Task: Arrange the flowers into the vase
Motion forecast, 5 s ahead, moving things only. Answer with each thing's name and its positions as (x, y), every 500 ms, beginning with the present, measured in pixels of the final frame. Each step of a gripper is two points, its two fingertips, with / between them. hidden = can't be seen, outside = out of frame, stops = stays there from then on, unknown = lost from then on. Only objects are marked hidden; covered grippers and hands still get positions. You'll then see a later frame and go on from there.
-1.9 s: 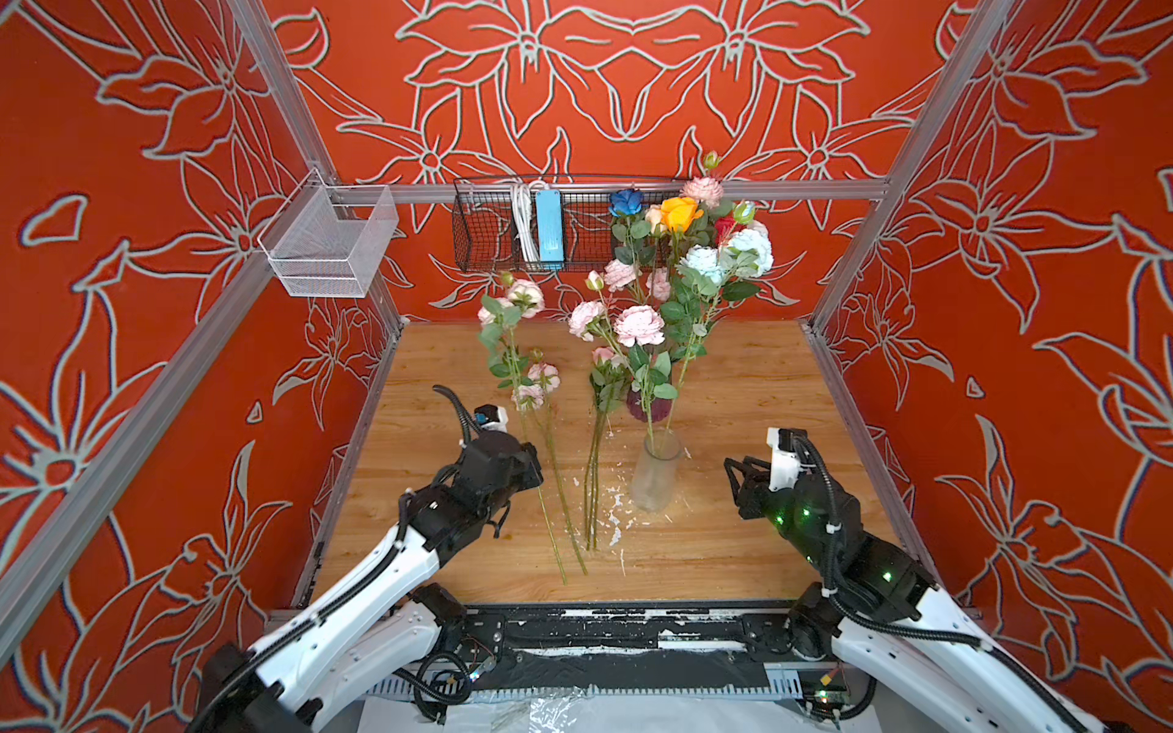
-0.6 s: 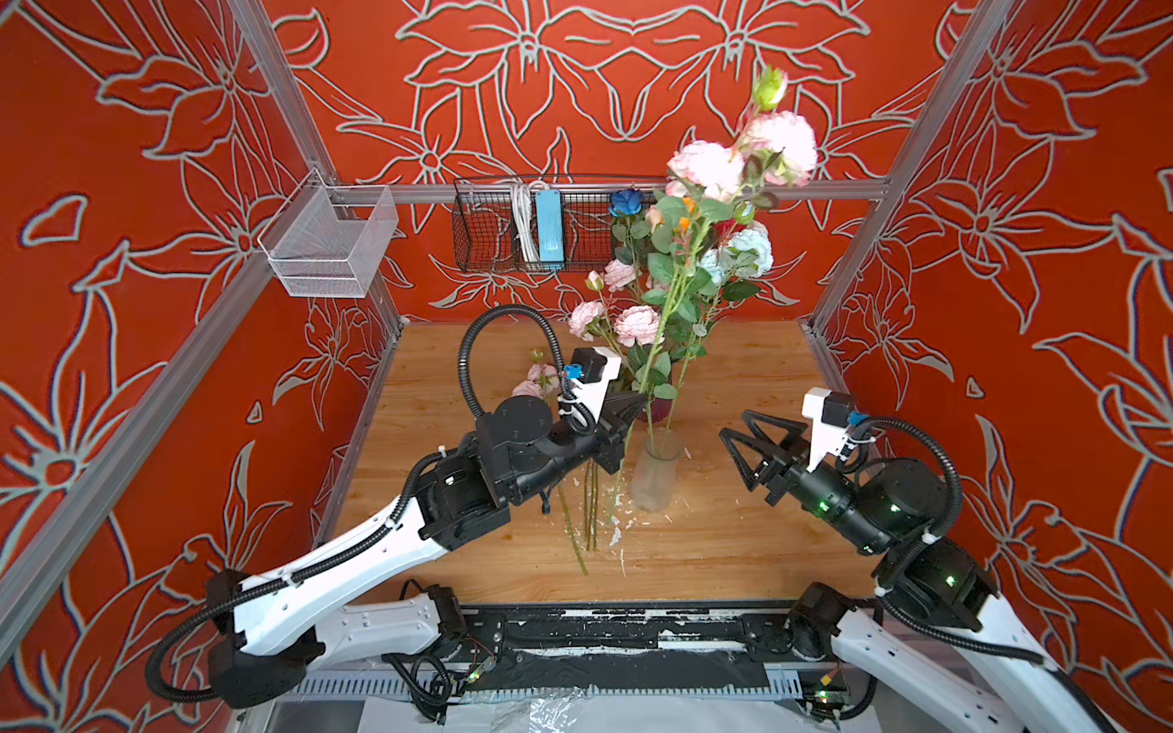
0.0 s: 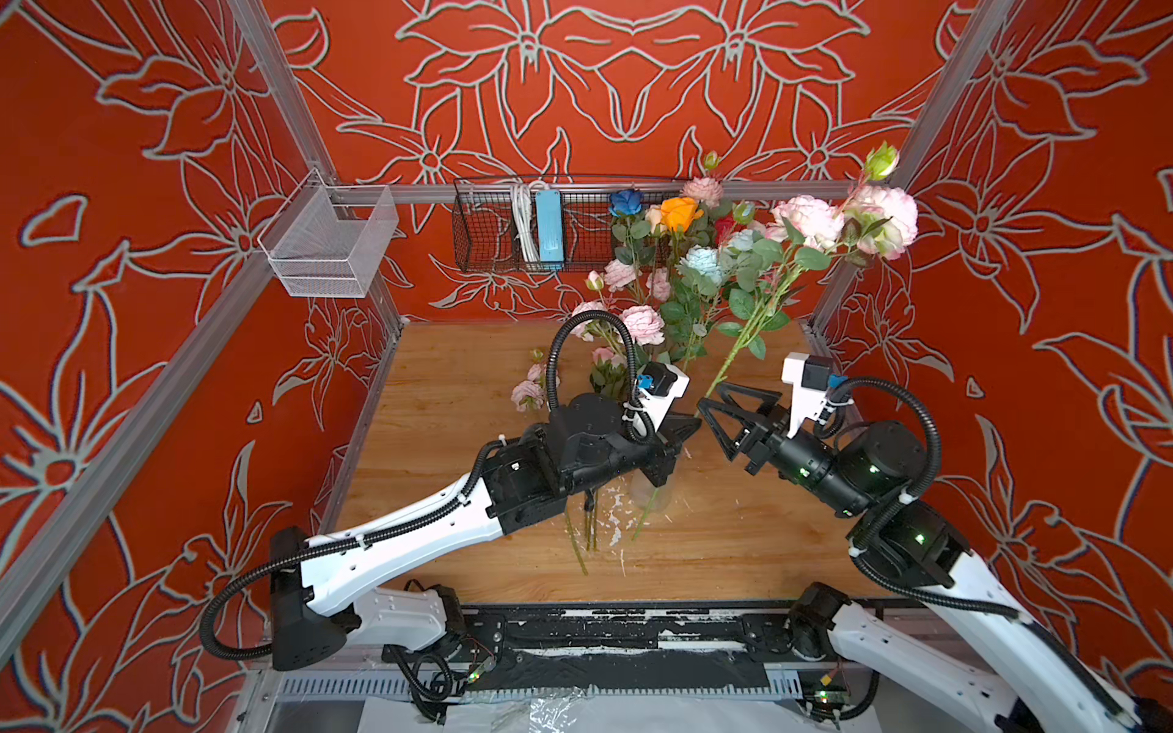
leafy pale pink flower spray: (779, 293) (780, 296) (781, 293) (777, 295) (784, 266) (792, 211) (753, 172) (702, 275) (698, 315) stops
robot's left gripper: (698, 422)/(700, 423) (701, 424)/(703, 425) (699, 423)/(704, 428) (628, 412)/(657, 437) (519, 439)/(554, 438) (512, 465)/(542, 456) (513, 463)/(543, 454) (517, 460)/(547, 452) (527, 453)/(558, 445) stops
robot's right gripper: (702, 402)/(718, 387) (698, 384)/(702, 382) (699, 386)/(700, 385) (701, 387)/(702, 385) (704, 364)/(706, 363) (706, 324)/(708, 323) (694, 292)/(696, 291) (670, 358)/(678, 355) (684, 379)/(706, 371) (715, 408)/(742, 399) (755, 439)/(786, 437)

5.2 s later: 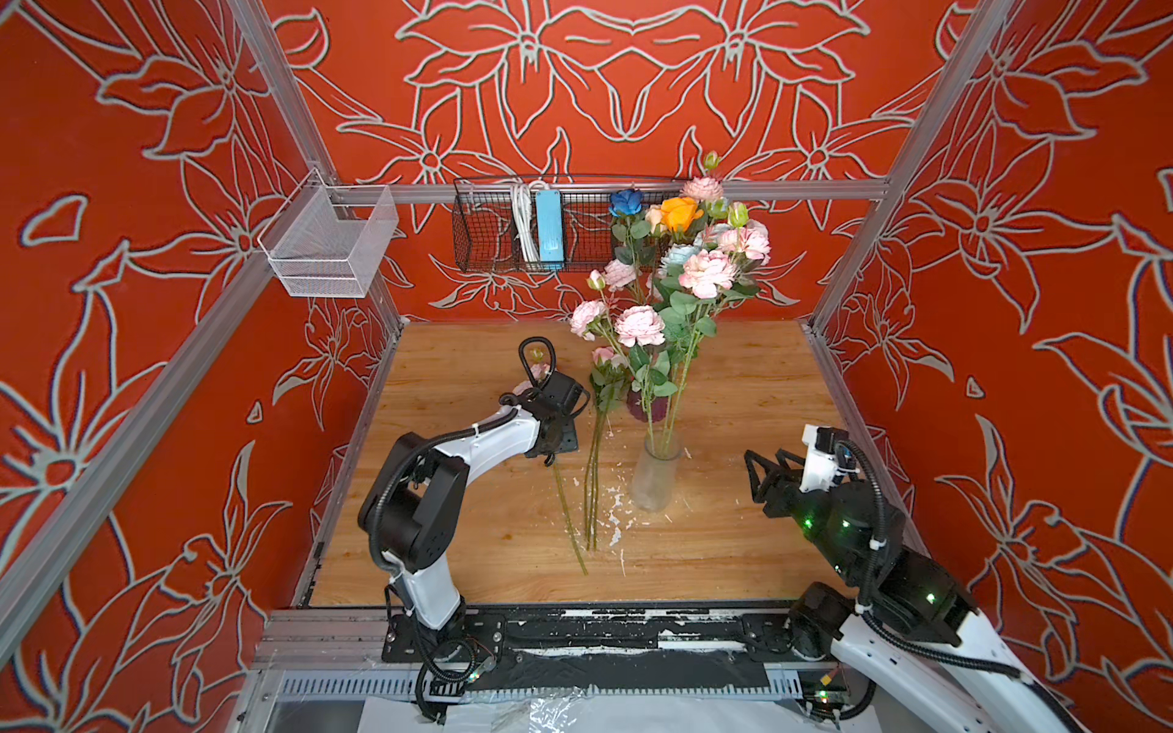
leafless pink peony stem: (546, 427) (546, 429) (544, 407) (519, 334) (724, 260) (766, 314) (732, 348) (714, 373) (701, 396) (712, 396) (696, 406)
robot's left gripper: (541, 444)/(567, 440) (550, 451)/(554, 451) (546, 435)/(548, 435) (543, 392)/(544, 392) (696, 349)/(698, 352) (731, 360)/(733, 362) (696, 396)/(702, 402) (666, 389)/(693, 412) (652, 393)/(682, 417) (648, 395)/(688, 426) (641, 401)/(681, 430)
robot's right gripper: (747, 452)/(776, 452) (749, 456)/(778, 457) (752, 454)/(781, 455) (748, 448)/(776, 448) (751, 442)/(779, 443) (754, 442)/(782, 443) (740, 442)/(770, 442) (726, 436)/(756, 435) (712, 434)/(742, 431) (704, 430)/(734, 425) (670, 444)/(695, 432)

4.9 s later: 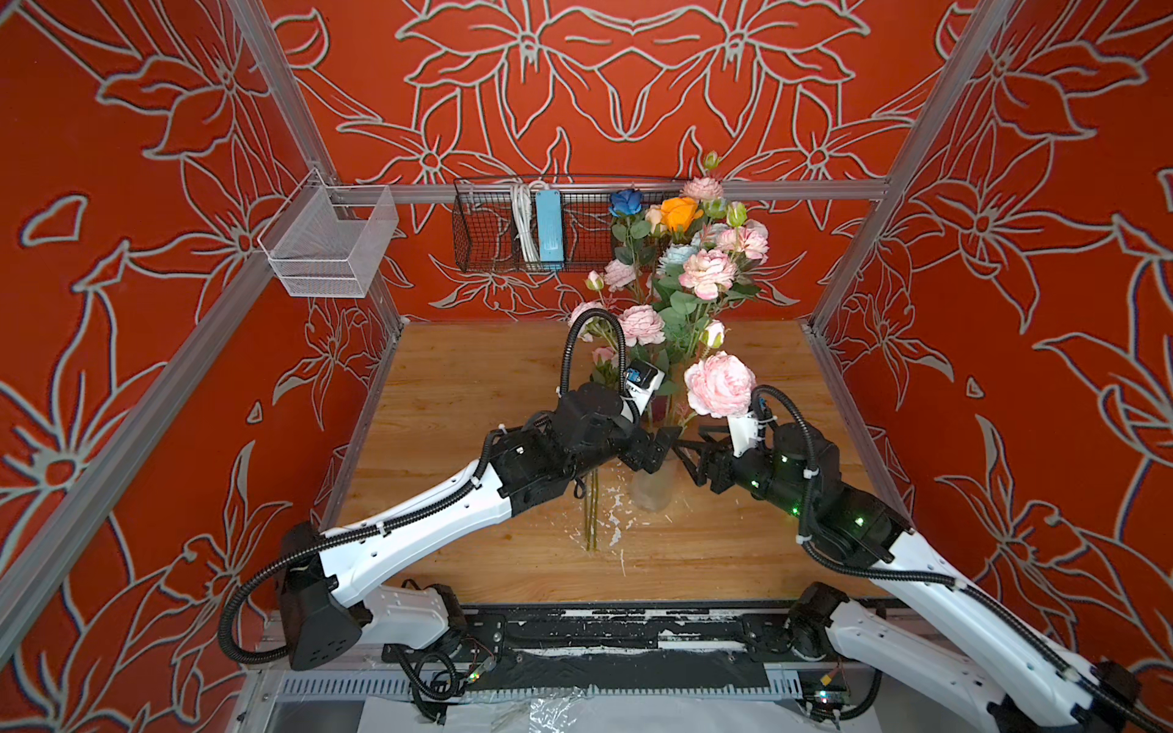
leafless pink peony stem: (697, 409) (697, 391) (706, 378) (738, 390) stops
white rose: (596, 440) (596, 440) (596, 440) (596, 440) (596, 440) (596, 440) (596, 440) (588, 442) (558, 430) (522, 405) (551, 298)
robot's left gripper: (640, 401)/(680, 430) (641, 400)/(682, 429) (598, 430)/(637, 455) (562, 453)/(590, 457) (589, 447)/(608, 450) (600, 436)/(610, 438) (600, 444)/(606, 445) (589, 454)/(590, 455) (574, 449)/(575, 449) (525, 449)/(526, 449) (557, 383)/(558, 383)
robot's right gripper: (673, 443)/(698, 431) (670, 431)/(696, 421) (679, 428)/(706, 421) (700, 439)/(725, 431) (704, 447)/(730, 438) (725, 453)/(750, 446) (726, 457)/(751, 451) (729, 457)/(754, 451) (729, 457)/(754, 452) (741, 455)/(768, 453) (724, 462)/(752, 462)

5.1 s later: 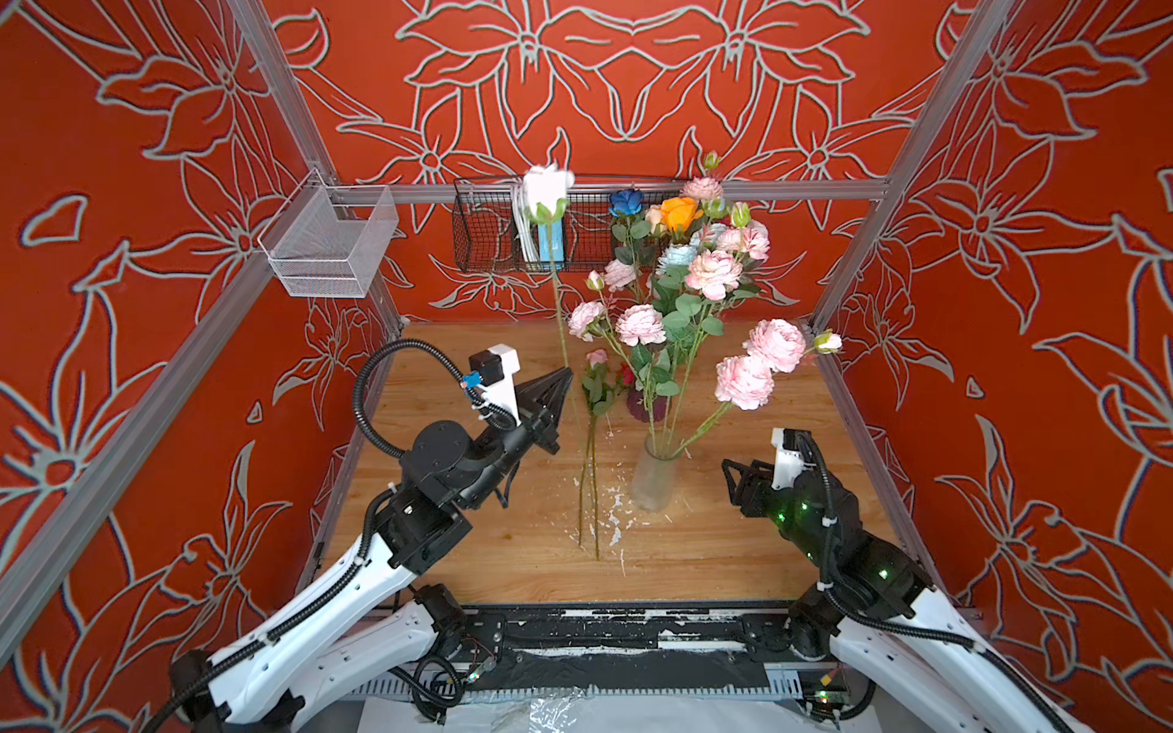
white rose: (555, 284) (692, 246) (715, 268) (710, 298) (703, 330) (678, 403) (673, 414) (673, 414) (673, 414) (671, 409) (663, 378)
robot's left gripper: (571, 372)/(572, 372) (681, 340)/(682, 341) (694, 348)/(694, 349) (688, 363)/(689, 364) (673, 386)/(674, 387) (656, 402)/(659, 405) (619, 410)/(643, 426) (609, 449)/(632, 469) (615, 447)/(629, 460) (627, 453)/(628, 454) (623, 442)/(624, 443)

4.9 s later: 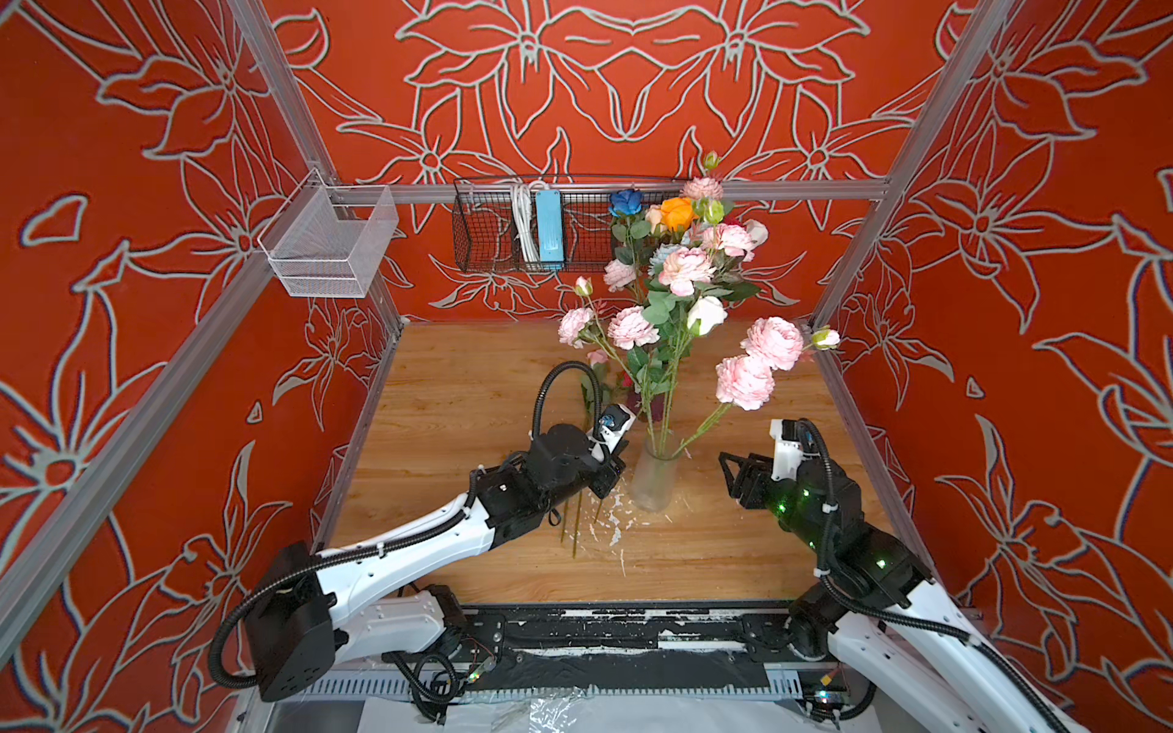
white rose: (663, 388) (663, 339) (662, 289) (703, 293) (708, 358) (706, 388) stops
robot's left gripper: (625, 441)/(626, 442) (621, 443)/(623, 445) (641, 406)/(642, 408) (687, 365)/(688, 366) (684, 394)/(691, 401) (654, 396)/(677, 418) (528, 430)/(558, 429) (553, 463)/(578, 459) (550, 476)/(572, 472) (552, 514)/(571, 511) (558, 533)/(566, 531)
robot's right gripper: (721, 455)/(748, 457) (721, 455)/(748, 457) (723, 454)/(750, 456) (724, 453)/(752, 454) (725, 452)/(753, 453) (724, 451)/(752, 453) (718, 457)/(745, 459) (714, 468)/(741, 470) stops

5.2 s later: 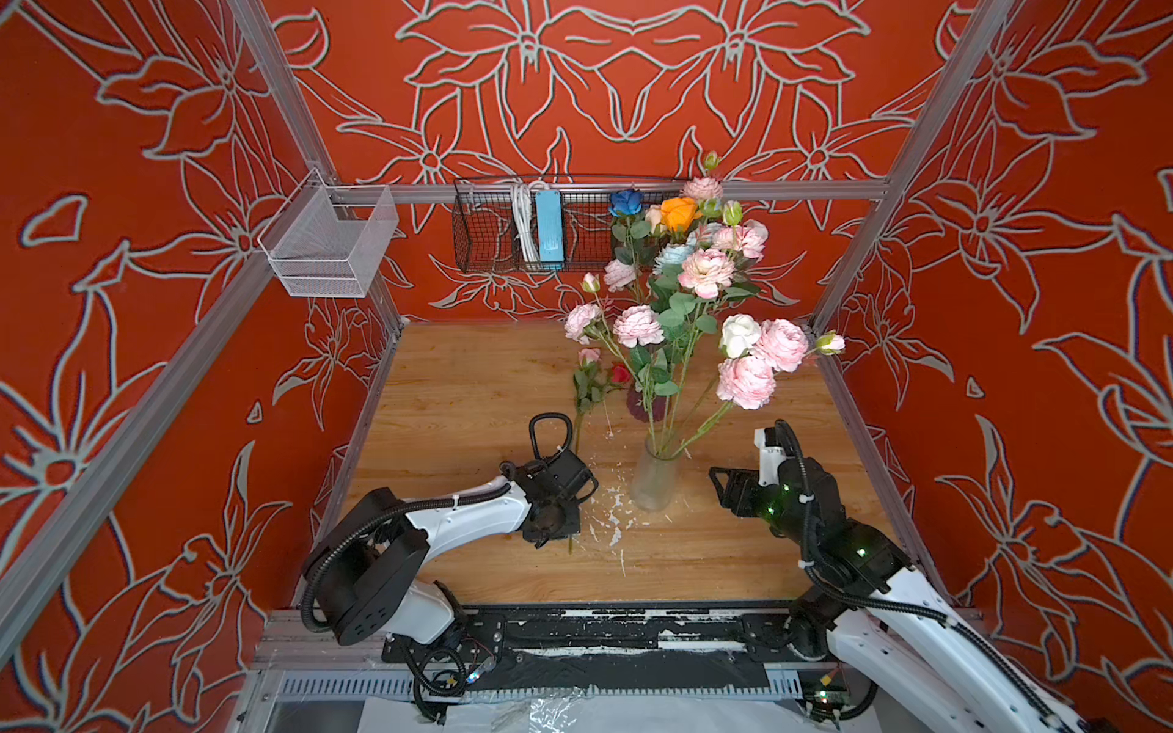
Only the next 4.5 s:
small pink rose: (579, 425) (559, 403) (558, 385) (577, 400) (563, 402) (564, 404) (565, 405) (566, 405) (570, 405) (559, 379)
red rose: (581, 429) (561, 407) (560, 390) (583, 410) (559, 414) (559, 414) (559, 414) (559, 414) (566, 416) (561, 425)
robot's left gripper: (560, 528)/(562, 528) (550, 501)/(551, 500) (561, 493)/(562, 493) (559, 496)/(560, 496) (525, 486)/(545, 483) (560, 428)/(576, 426) (561, 420)/(575, 418) (565, 422)/(572, 422) (572, 421)/(573, 421) (563, 410)/(564, 410)
robot's right gripper: (712, 470)/(738, 472) (718, 470)/(744, 472) (715, 470)/(742, 472) (714, 470)/(740, 472) (714, 469)/(741, 471) (713, 467)/(740, 470) (720, 469)/(747, 471) (723, 464)/(751, 466) stops

